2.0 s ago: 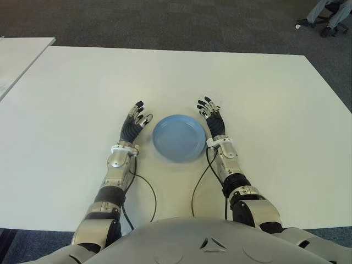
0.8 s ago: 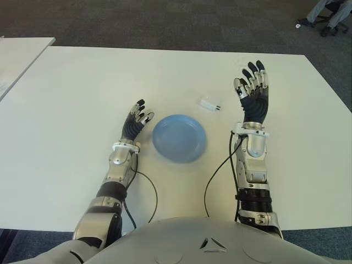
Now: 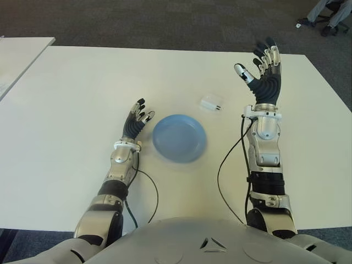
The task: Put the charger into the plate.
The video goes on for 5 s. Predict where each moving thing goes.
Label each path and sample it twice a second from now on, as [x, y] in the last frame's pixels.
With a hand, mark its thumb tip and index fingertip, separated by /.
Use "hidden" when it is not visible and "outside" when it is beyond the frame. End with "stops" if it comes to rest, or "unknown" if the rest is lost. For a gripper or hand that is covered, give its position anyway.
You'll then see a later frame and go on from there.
white charger: [211, 103] [211, 103] [211, 103] [211, 103] [211, 103] [211, 103] [209, 103] [206, 103] [208, 104] [213, 105] [222, 108]
right robot hand: [236, 65]/[268, 38] [232, 55]/[260, 28] [225, 54]/[240, 37] [216, 67]/[231, 51] [211, 78]/[224, 61] [199, 102]/[210, 87] [194, 108]/[204, 94] [193, 109]/[203, 95] [196, 109]/[206, 95] [207, 114]/[213, 96] [221, 119]/[223, 99]

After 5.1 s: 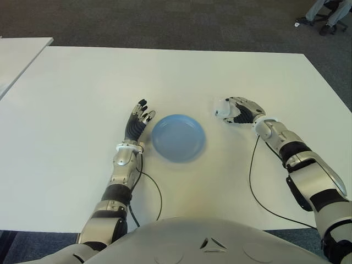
right robot hand: [224, 120]/[225, 100] [229, 129]/[228, 107] [232, 132]/[230, 109] [229, 129]/[229, 106] [225, 125]/[226, 102] [213, 117]/[219, 96] [207, 116]/[212, 95] [203, 119]/[208, 100] [202, 118]/[208, 101] [206, 113]/[214, 97] [210, 111]/[220, 96]

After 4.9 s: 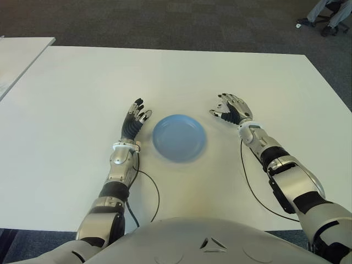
white charger: [227, 111] [228, 111] [229, 111] [229, 112] [229, 118] [227, 126] [227, 129] stops
right robot hand: [210, 111]/[218, 96] [212, 112]/[222, 96] [213, 113]/[223, 97] [215, 115]/[224, 98] [216, 125]/[222, 106] [215, 137]/[218, 114] [215, 140]/[218, 117] [215, 140]/[218, 118] [218, 128]/[223, 105] [226, 117]/[227, 93] [231, 117]/[229, 91]

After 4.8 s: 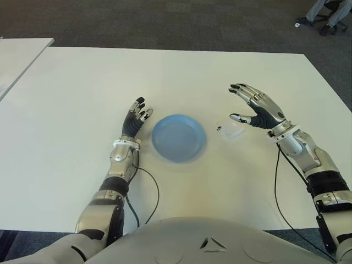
right robot hand: [230, 116]/[229, 90] [234, 119]/[230, 93] [238, 130]/[229, 104] [237, 130]/[229, 106] [237, 130]/[228, 107] [234, 132]/[225, 110] [232, 136]/[222, 114] [232, 138]/[221, 117] [232, 139]/[221, 119] [232, 140]/[221, 119] [232, 140]/[221, 116]

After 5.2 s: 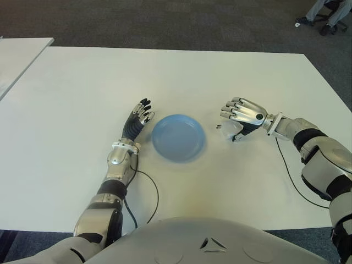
white charger: [230, 129] [228, 128] [227, 127] [225, 125] [225, 124] [225, 124] [224, 123] [224, 123] [228, 127] [229, 131] [230, 133]
left robot hand: [153, 113]/[146, 99] [152, 112]/[144, 98] [150, 110]/[142, 97] stops
right robot hand: [233, 140]/[221, 115] [231, 138]/[226, 115] [230, 136]/[226, 114] [229, 133]/[223, 115] [226, 134]/[220, 113] [222, 138]/[215, 110] [220, 137]/[214, 107] [219, 135]/[213, 106] [217, 138]/[212, 111] [217, 138]/[213, 113] [217, 138]/[215, 114]

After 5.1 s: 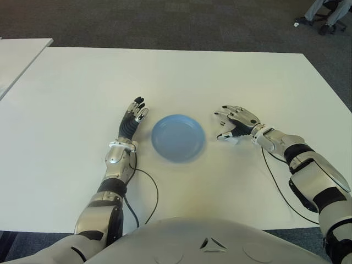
right robot hand: [217, 137]/[215, 113] [217, 137]/[215, 113] [216, 133]/[214, 110] [220, 122]/[216, 98] [224, 112]/[219, 86] [223, 114]/[219, 88] [224, 118]/[220, 93] [225, 125]/[223, 101] [225, 131]/[225, 109] [224, 136]/[226, 115] [223, 141]/[226, 120]

